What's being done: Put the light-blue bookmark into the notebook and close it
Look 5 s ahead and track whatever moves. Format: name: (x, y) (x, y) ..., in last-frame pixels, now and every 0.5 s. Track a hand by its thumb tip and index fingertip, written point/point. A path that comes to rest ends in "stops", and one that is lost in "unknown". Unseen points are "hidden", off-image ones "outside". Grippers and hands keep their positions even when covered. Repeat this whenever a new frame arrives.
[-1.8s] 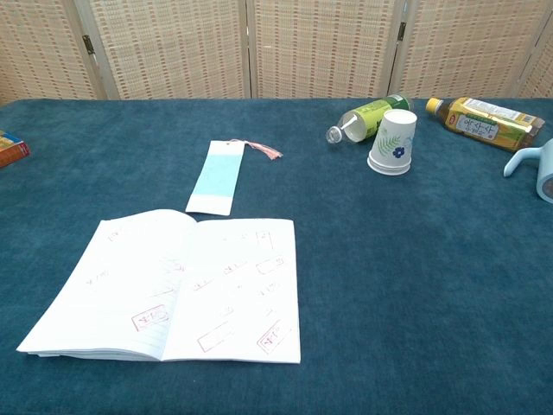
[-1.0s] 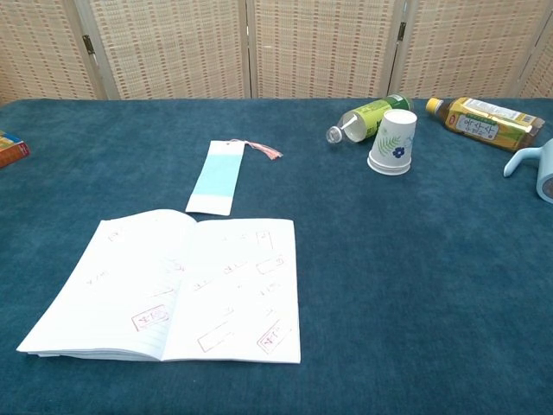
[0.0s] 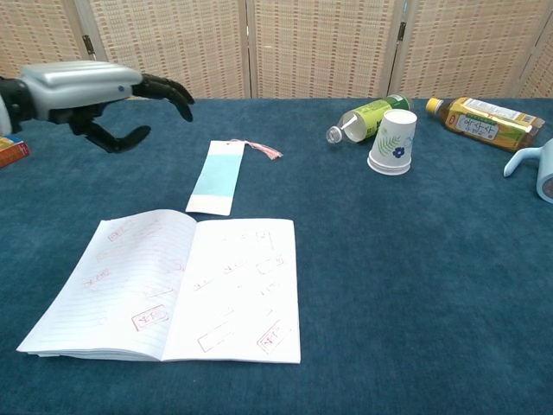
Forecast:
light-blue bookmark with pink tassel: (218, 176) (218, 176) (218, 176) (218, 176) (209, 176) (180, 176) (174, 176) (174, 176) (174, 176) (174, 176) (188, 179)
left robot hand: (149, 129)/(190, 120) (191, 143)/(224, 140) (226, 158)/(251, 158) (232, 172)/(252, 166) (221, 170)/(234, 166) (181, 163)/(189, 163) (141, 166)/(157, 154) (133, 183)/(159, 152) (135, 198)/(170, 151) (142, 202)/(185, 157) (179, 208)/(221, 161)

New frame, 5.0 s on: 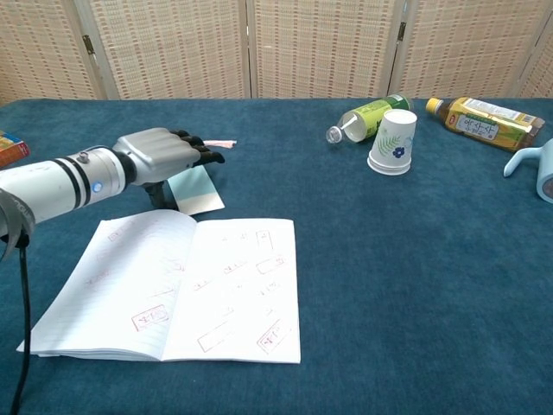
light-blue bookmark with pink tassel: (188, 179) (209, 181) (209, 181) (209, 181) (209, 181) (209, 181) (209, 181) (209, 181) (202, 182) (187, 185) (172, 190)
left robot hand: (179, 208)/(221, 161) (220, 210)/(257, 159) (181, 182)/(219, 137) (168, 151)/(206, 105) (183, 169)/(214, 136) (195, 185)/(221, 162) (188, 186)/(209, 166) (191, 184)/(212, 164) (191, 185)/(212, 166) (175, 188)/(194, 172) (153, 197)/(181, 170)

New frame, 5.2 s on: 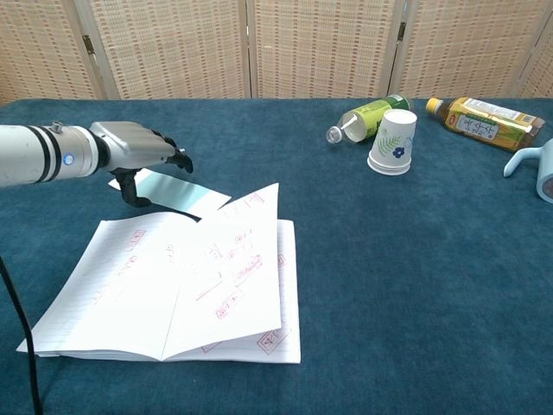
light-blue bookmark with pink tassel: (169, 191) (169, 191) (171, 190) (172, 189) (167, 168) (153, 171) (179, 247) (224, 296) (236, 283) (235, 284) (236, 289)
left robot hand: (149, 202)/(182, 168) (161, 207)/(194, 180) (163, 206)/(194, 182) (164, 205)/(194, 181) (157, 185)/(189, 160) (137, 190)/(180, 164) (156, 261)/(214, 239) (196, 304)/(259, 291) (208, 287)/(270, 277) (201, 286)/(268, 279) (184, 291)/(254, 283)

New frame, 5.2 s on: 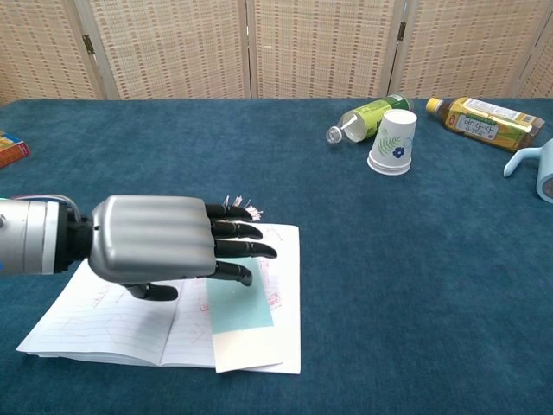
light-blue bookmark with pink tassel: (237, 291) (237, 291) (237, 291) (239, 290) (239, 290) (235, 289) (226, 288) (224, 289) (224, 289) (224, 289) (209, 284)
left robot hand: (177, 293)/(248, 284) (190, 328)/(265, 312) (206, 341)/(279, 325) (216, 340)/(281, 330) (216, 334)/(280, 325) (220, 328)/(278, 319) (209, 322)/(262, 316) (199, 322)/(253, 316) (201, 324)/(255, 317) (206, 327)/(259, 320) (184, 324)/(238, 317)

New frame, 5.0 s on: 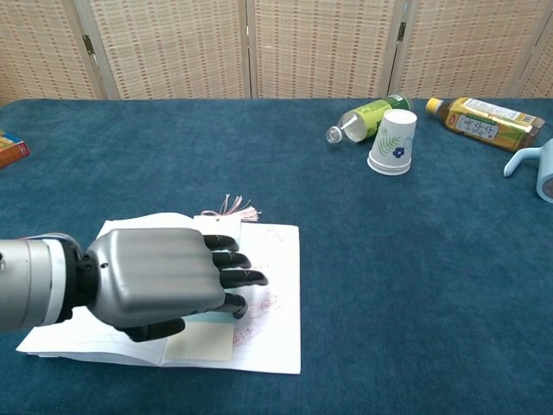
left robot hand: (184, 324)/(238, 317) (172, 323)/(227, 315) (171, 314)/(227, 305) (158, 297)/(210, 287) (155, 300)/(206, 290) (160, 298)/(210, 287) (156, 277)/(210, 263) (86, 263)/(152, 220) (12, 286)/(93, 219) (6, 342)/(98, 268) (40, 356)/(127, 281)

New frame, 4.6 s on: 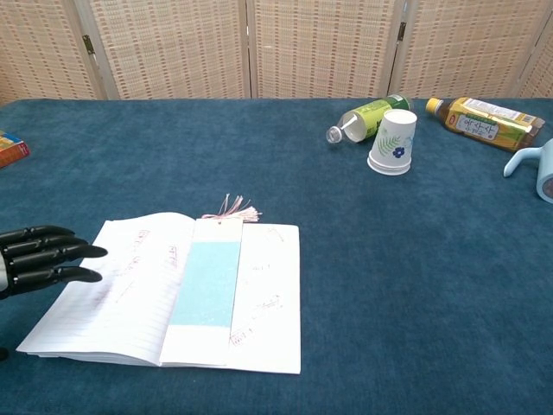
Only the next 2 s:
light-blue bookmark with pink tassel: (208, 288) (208, 288) (229, 273) (246, 265) (252, 263)
lined notebook with yellow and white cover: (175, 293) (175, 293) (198, 276) (245, 267) (277, 265)
left robot hand: (8, 354)/(101, 278) (48, 356)/(134, 282) (100, 323)/(173, 245) (174, 288)/(251, 210) (223, 251)/(303, 168)

